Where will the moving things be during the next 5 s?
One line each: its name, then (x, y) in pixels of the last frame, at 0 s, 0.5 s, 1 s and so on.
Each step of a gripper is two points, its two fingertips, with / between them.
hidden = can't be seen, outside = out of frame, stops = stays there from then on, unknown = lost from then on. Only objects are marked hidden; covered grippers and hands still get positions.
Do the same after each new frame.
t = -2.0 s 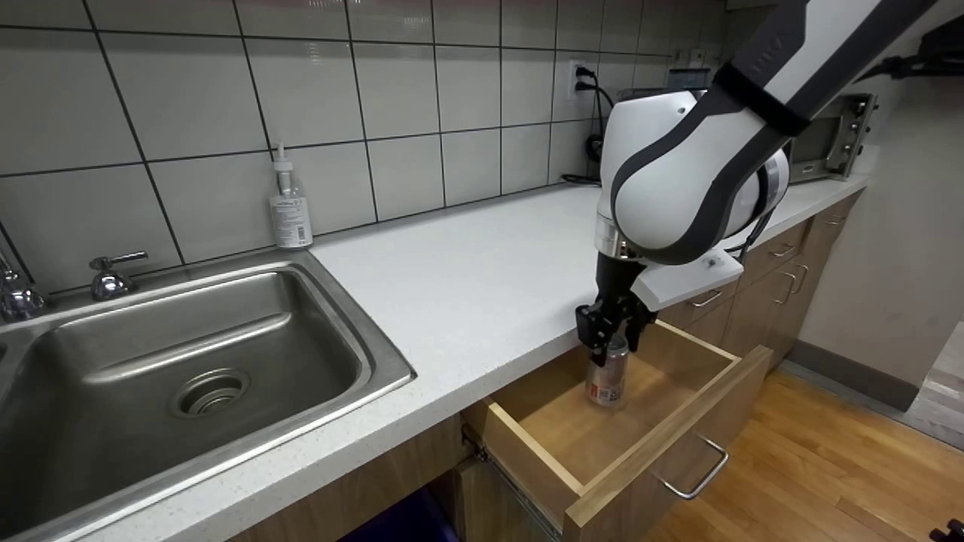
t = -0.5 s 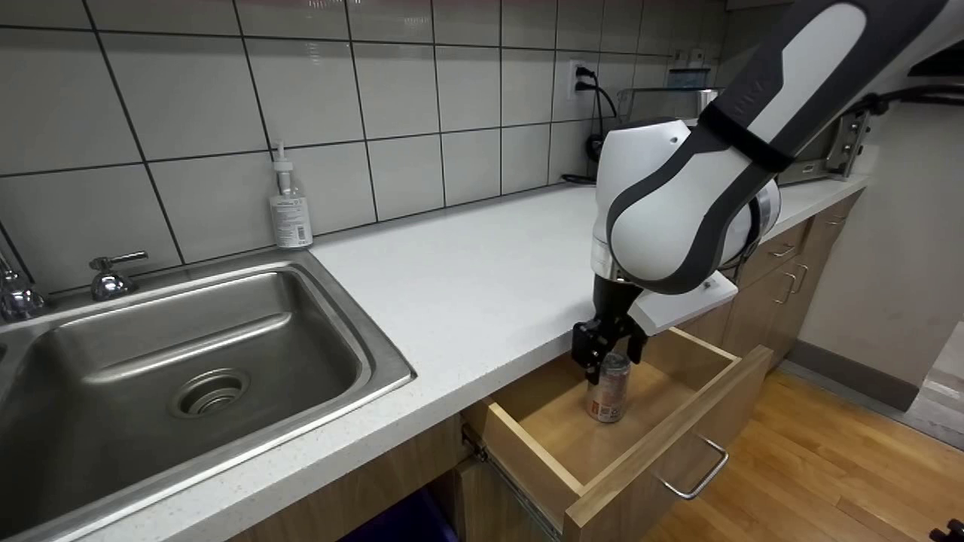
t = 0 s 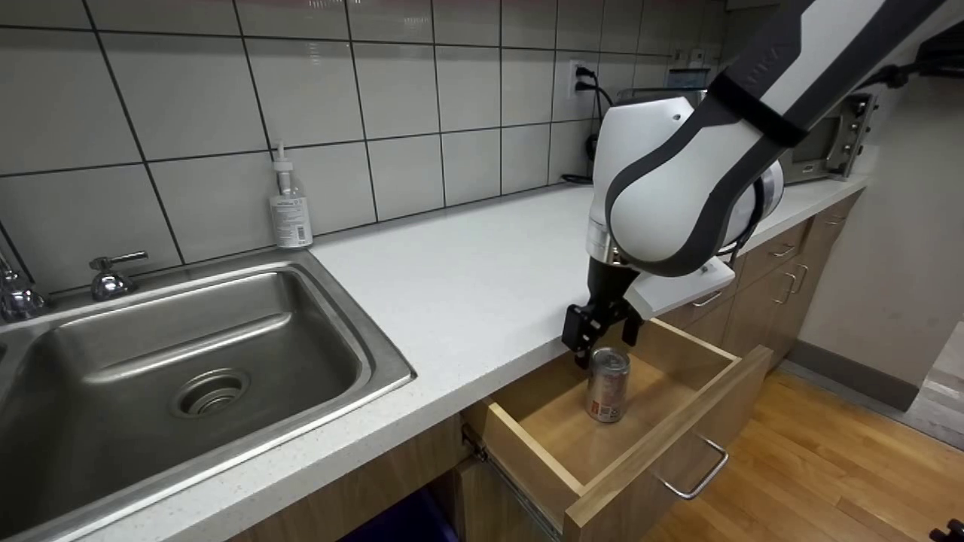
gripper: (626, 342)/(585, 365) (634, 333)/(592, 356) (652, 334)/(609, 358) (656, 334)/(613, 358) (653, 345)/(610, 371) (663, 370)/(621, 401) (678, 384)/(636, 418) (694, 401)/(652, 438) (706, 414)/(665, 453) (711, 425)/(671, 467) (716, 433)/(677, 476)

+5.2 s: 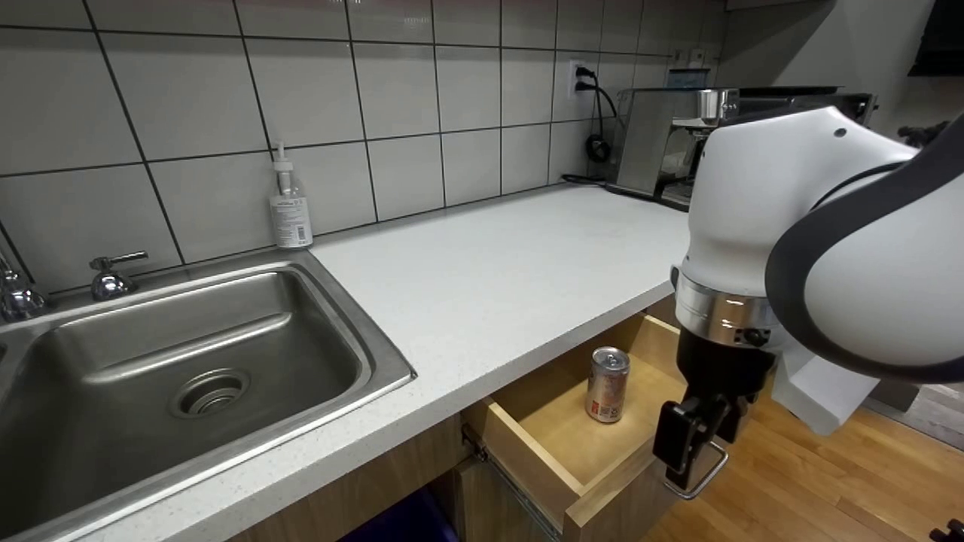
silver soda can: (607, 385) (607, 385) (607, 385) (606, 385) (603, 383) (601, 380) (597, 378) (593, 375) (589, 372) stops
wooden drawer with metal handle: (621, 428) (621, 428) (621, 428) (620, 427) (616, 425) (612, 422) (607, 418) (601, 415) (595, 411) (591, 407) (586, 403)
gripper: (718, 436)/(678, 480) (720, 440)/(681, 484) (716, 431)/(675, 471) (709, 430)/(668, 468) (707, 429)/(666, 468) (701, 423)/(661, 460) (700, 416)/(660, 452) (694, 410)/(654, 445) (691, 404)/(651, 437) (687, 400)/(646, 432) (683, 396)/(642, 428)

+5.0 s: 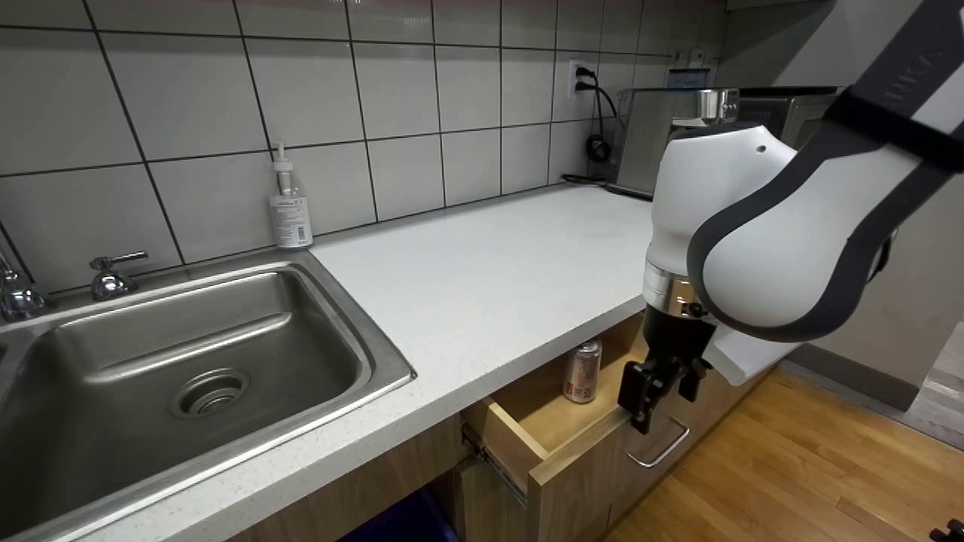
wooden drawer with metal handle: (586, 403) (579, 399) (572, 394) (567, 390) (561, 386) (555, 382) (551, 378) (546, 374) (542, 372) stops
gripper: (683, 396)/(642, 428) (677, 391)/(636, 421) (670, 386)/(629, 415) (666, 381)/(626, 409) (662, 375)/(621, 402) (660, 367)/(620, 392) (658, 359)/(617, 384) (655, 353)/(615, 377) (652, 350)/(611, 373) (649, 342)/(609, 364) (640, 325)/(600, 346)

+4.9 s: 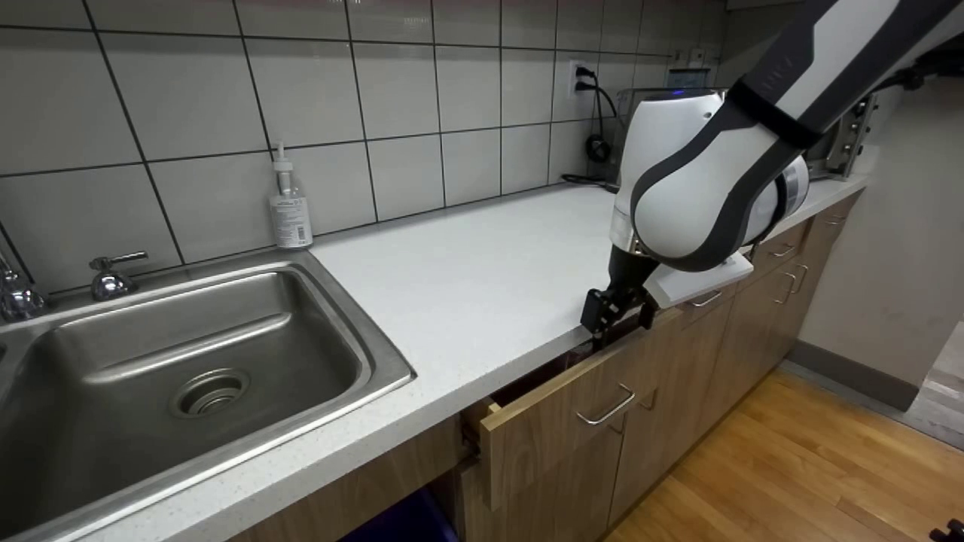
gripper: (642, 325)/(601, 345) (627, 325)/(586, 347) (640, 329)/(599, 353) (655, 333)/(614, 362) (657, 328)/(616, 358) (659, 328)/(617, 358) (659, 328)/(617, 358) (659, 328)/(617, 358) (658, 328)/(616, 358) (652, 320)/(610, 351) (652, 319)/(610, 349)

